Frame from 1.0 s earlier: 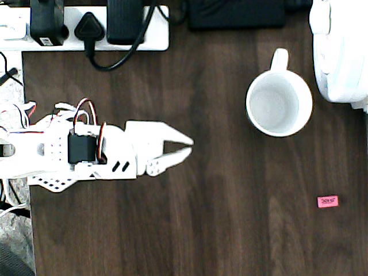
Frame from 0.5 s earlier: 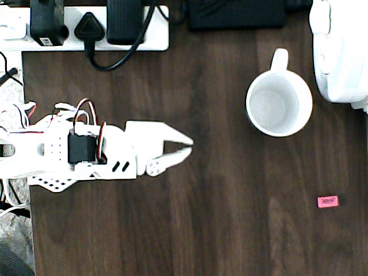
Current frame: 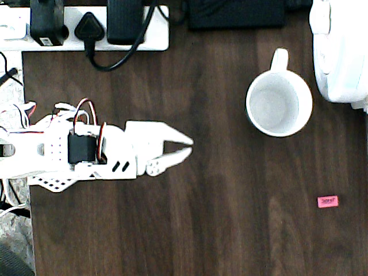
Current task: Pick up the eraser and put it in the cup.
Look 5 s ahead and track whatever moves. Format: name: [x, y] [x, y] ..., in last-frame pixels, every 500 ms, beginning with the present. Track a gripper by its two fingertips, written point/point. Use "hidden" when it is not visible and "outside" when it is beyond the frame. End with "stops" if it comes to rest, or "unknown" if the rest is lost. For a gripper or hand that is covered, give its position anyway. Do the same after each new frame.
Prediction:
white robot gripper: [193, 143]/[191, 149] [193, 143]/[191, 149] [193, 145]/[191, 154] [239, 160]/[236, 177] [289, 175]/[284, 200] [307, 181]/[299, 205] [324, 186]/[315, 209] [336, 190]/[326, 212] [338, 192]/[329, 212] [327, 192]/[322, 208] [325, 192]/[321, 204]

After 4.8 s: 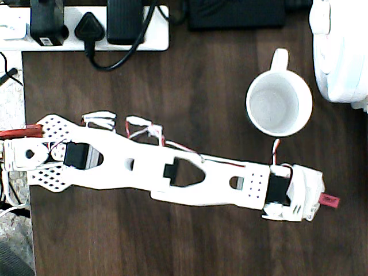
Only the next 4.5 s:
pink eraser: [329, 200] [331, 197] [332, 195] [337, 194] [334, 166] [307, 122] [284, 110] [266, 100] stops
white robot gripper: [323, 193]/[319, 205] [327, 190]/[323, 202] [329, 188]/[327, 200] [336, 187]/[332, 200] [333, 158]/[329, 172] [307, 114]/[306, 127] [294, 102]/[293, 113] [275, 95]/[275, 103] [231, 116]/[230, 124] [195, 136]/[194, 141]

